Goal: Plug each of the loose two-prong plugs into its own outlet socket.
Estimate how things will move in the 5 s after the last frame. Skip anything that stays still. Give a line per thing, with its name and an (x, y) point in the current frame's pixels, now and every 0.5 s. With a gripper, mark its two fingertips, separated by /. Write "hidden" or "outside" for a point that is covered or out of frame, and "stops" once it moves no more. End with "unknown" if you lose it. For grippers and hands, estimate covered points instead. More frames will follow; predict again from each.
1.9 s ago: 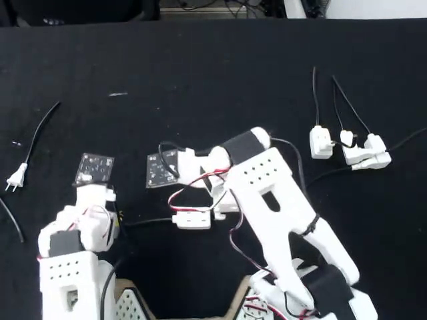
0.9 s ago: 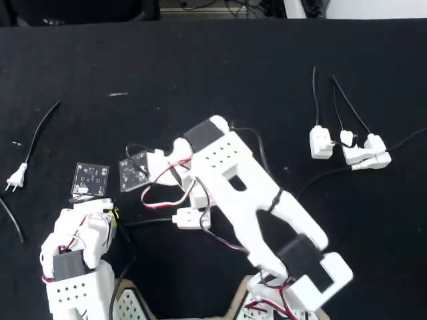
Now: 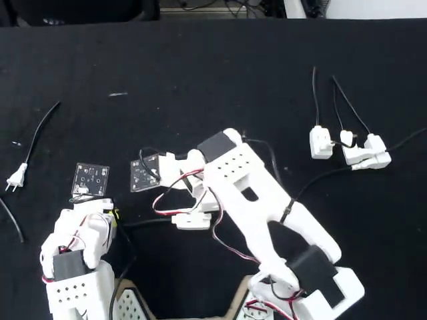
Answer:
white outlet socket with black cord: (192, 219) (192, 219) (191, 220) (191, 220) (191, 220) (191, 220) (191, 218) (189, 214) (188, 209) stops
white two-prong plug with black cord: (204, 213) (202, 211) (200, 209) (200, 212) (202, 222) (204, 233) (205, 229) (202, 221) (200, 216) (197, 212) (195, 208)
right gripper: (203, 214)/(202, 201) (202, 213)/(201, 200) (199, 212)/(198, 199) (199, 215)/(197, 203) (200, 226)/(199, 213) (202, 236)/(201, 223) (203, 232)/(202, 219) (201, 225)/(201, 211) (199, 220)/(199, 206) (197, 216)/(196, 202) (195, 212)/(194, 199)

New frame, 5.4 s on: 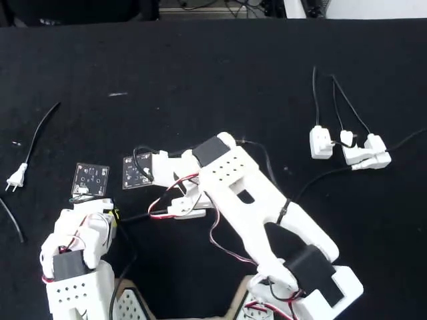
white two-prong plug with black cord: (193, 205) (207, 178) (212, 158) (204, 151) (201, 150) (197, 155) (186, 162) (176, 169) (170, 173) (168, 176) (167, 178)
left gripper: (105, 211)/(115, 213) (105, 211)/(115, 213) (105, 211)/(115, 213) (105, 211)/(115, 213) (105, 211)/(115, 213) (109, 204)/(122, 207) (120, 188)/(139, 191) (132, 171)/(156, 176) (132, 163)/(159, 167) (126, 160)/(153, 162) (122, 157)/(149, 159)
right gripper: (193, 209)/(192, 196) (205, 184)/(209, 171) (208, 163)/(216, 153) (200, 156)/(209, 146) (197, 155)/(206, 146) (193, 160)/(202, 150) (182, 167)/(191, 157) (172, 174)/(180, 163) (166, 178)/(175, 168) (164, 181)/(172, 170) (163, 184)/(171, 172)

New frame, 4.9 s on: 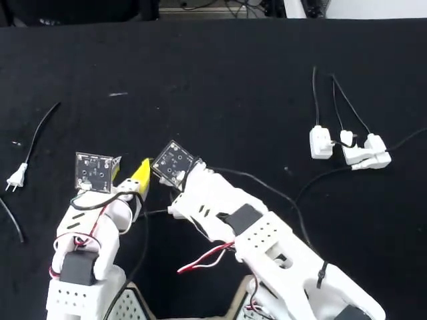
white two-prong plug with black cord: (166, 178) (168, 180) (170, 183) (170, 182) (170, 181) (175, 178) (195, 202) (196, 203) (197, 204) (199, 202) (200, 201)
left gripper: (121, 157)/(148, 159) (127, 158)/(154, 160) (133, 159)/(160, 162) (133, 159)/(160, 162) (133, 159)/(160, 163) (97, 166)/(127, 164) (93, 202)/(103, 203) (94, 204)/(104, 205) stops
right gripper: (162, 183)/(170, 172) (164, 186)/(172, 174) (167, 188)/(175, 177) (167, 187)/(175, 176) (167, 187)/(175, 175) (171, 183)/(179, 172) (193, 207)/(197, 195) (195, 207)/(197, 194) (196, 207)/(196, 194) (199, 205)/(197, 192) (201, 204)/(198, 191)

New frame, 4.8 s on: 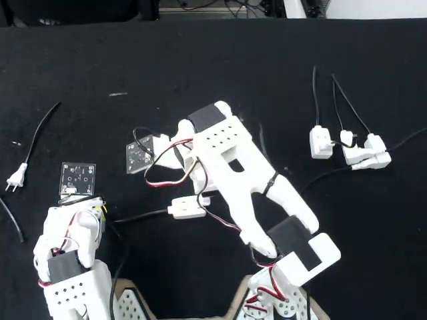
white outlet socket with black cord: (187, 207) (187, 207) (188, 209) (186, 212) (182, 214) (180, 215) (179, 216) (181, 219) (184, 222) (183, 221) (183, 216)
white two-prong plug with black cord: (200, 201) (198, 200) (197, 202) (194, 205) (190, 208) (188, 208) (186, 207) (187, 211) (191, 215) (191, 214) (191, 210)
right gripper: (201, 204)/(198, 191) (199, 204)/(197, 191) (198, 205)/(195, 192) (196, 208)/(192, 195) (192, 210)/(188, 198) (189, 211)/(185, 198) (187, 211)/(184, 198) (188, 215)/(185, 202) (191, 221)/(190, 207) (191, 222)/(191, 208) (191, 218)/(191, 204)

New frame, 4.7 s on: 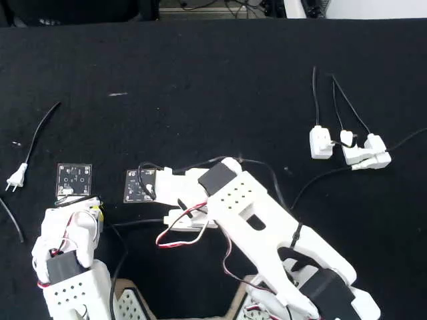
white outlet socket with black cord: (183, 221) (183, 214) (183, 206) (182, 201) (175, 204) (171, 205) stops
white two-prong plug with black cord: (191, 214) (191, 207) (191, 200) (190, 195) (184, 198) (180, 199) stops
right gripper: (191, 223)/(191, 209) (191, 215)/(191, 201) (191, 206)/(191, 193) (190, 201)/(189, 187) (184, 204)/(183, 190) (181, 205)/(179, 192) (181, 206)/(179, 192) (180, 206)/(179, 192) (179, 205)/(177, 192) stops

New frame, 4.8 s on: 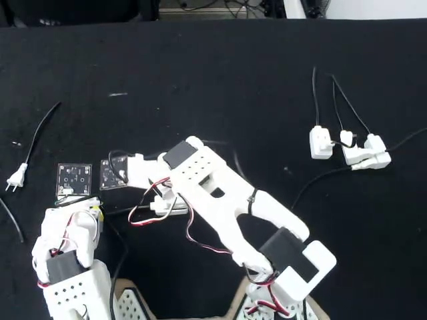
white outlet socket with black cord: (169, 205) (171, 205) (172, 205) (173, 205) (173, 205) (173, 205) (173, 206) (194, 188) (248, 154) (304, 141) (284, 141)
white two-prong plug with black cord: (177, 199) (177, 199) (177, 199) (177, 201) (178, 203) (178, 205) (176, 206) (196, 187) (251, 153) (307, 140) (286, 137)
left gripper: (91, 206)/(101, 207) (80, 203)/(90, 202) (68, 200)/(79, 197) (64, 199)/(75, 195) stops
right gripper: (177, 205)/(176, 192) (176, 206)/(177, 192) (176, 206)/(177, 193) (176, 209)/(177, 194) (176, 214)/(177, 198) (176, 217)/(176, 199) (173, 217)/(174, 198) (192, 197)/(196, 179) (244, 161)/(256, 147) (297, 144)/(315, 137) (276, 137)/(295, 137)

